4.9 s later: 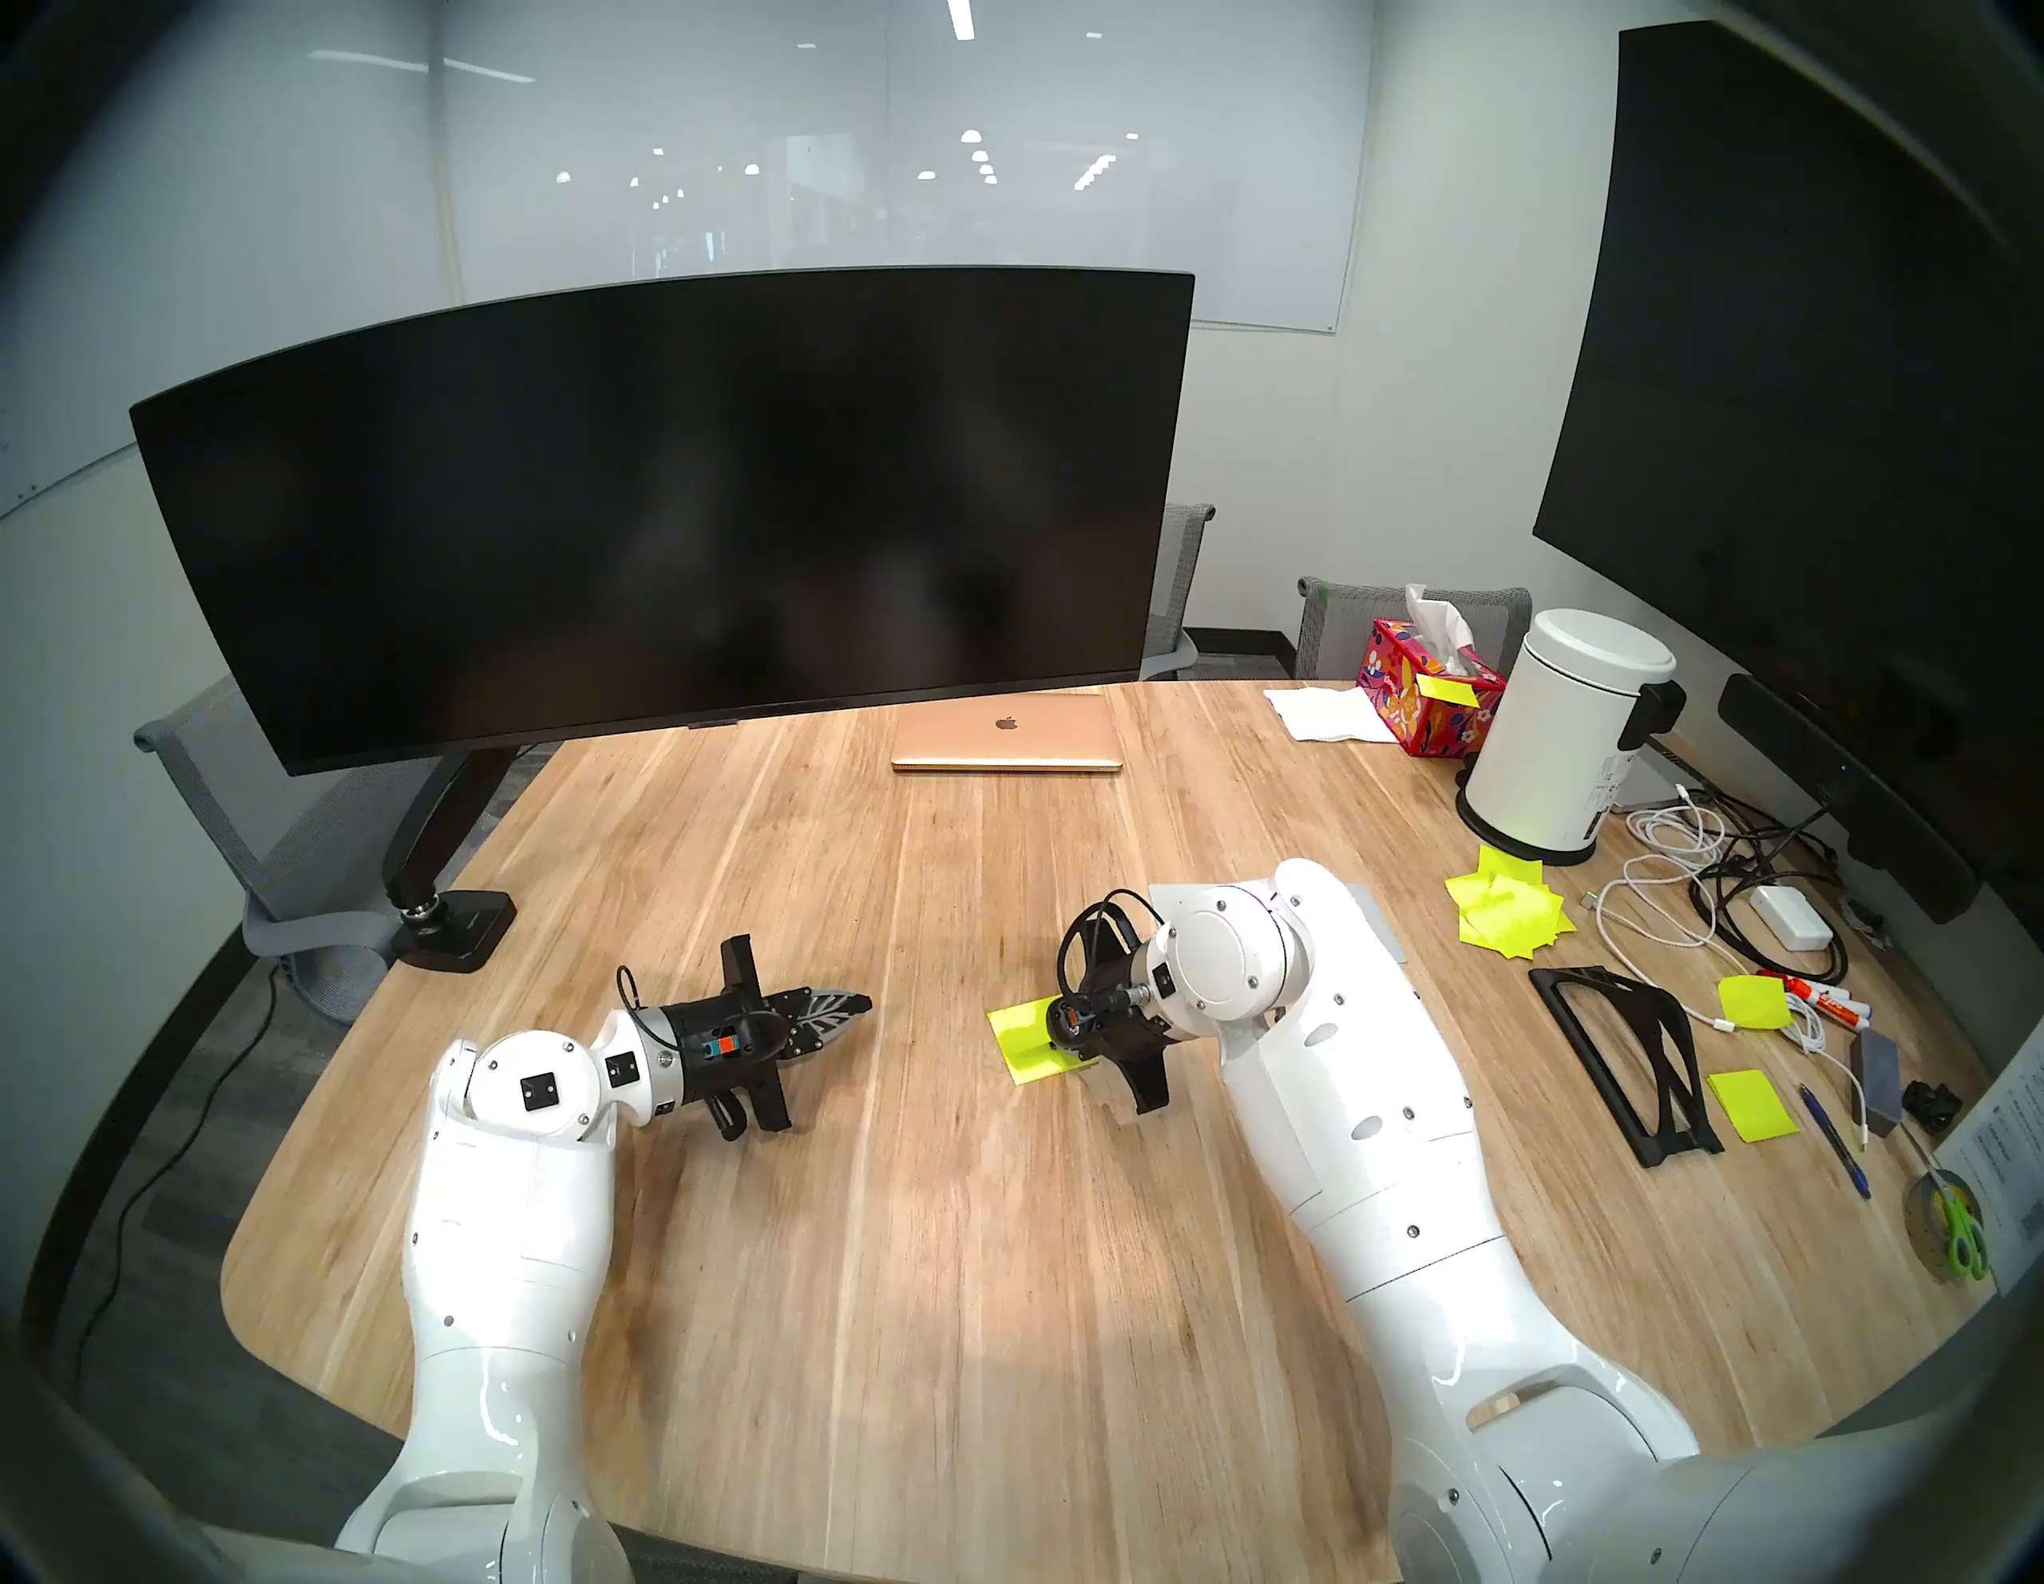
yellow sticky note pad: [1044, 1038] [1041, 1044] [1031, 1051] [1021, 1060] [1014, 1065] [1009, 1067] [1006, 1067] [1000, 1070] stops
robot's left gripper: [868, 997]/[868, 1000] [883, 1009]/[884, 1012] [918, 1024]/[919, 1027] [925, 1053]/[926, 1056] [936, 1076]/[937, 1079] [945, 1080]/[945, 1084] [953, 1064]/[953, 1068] [952, 1074]/[953, 1077] [956, 1093]/[956, 1097] [946, 1095]/[946, 1098] [945, 1069]/[945, 1072]
robot's right gripper: [1058, 1038]/[1059, 1041] [1057, 1043]/[1058, 1046] [1048, 1051]/[1049, 1055] [1036, 1059]/[1037, 1062] [1027, 1062]/[1028, 1065] [1020, 1062]/[1021, 1066] [1016, 1063]/[1017, 1066] stops

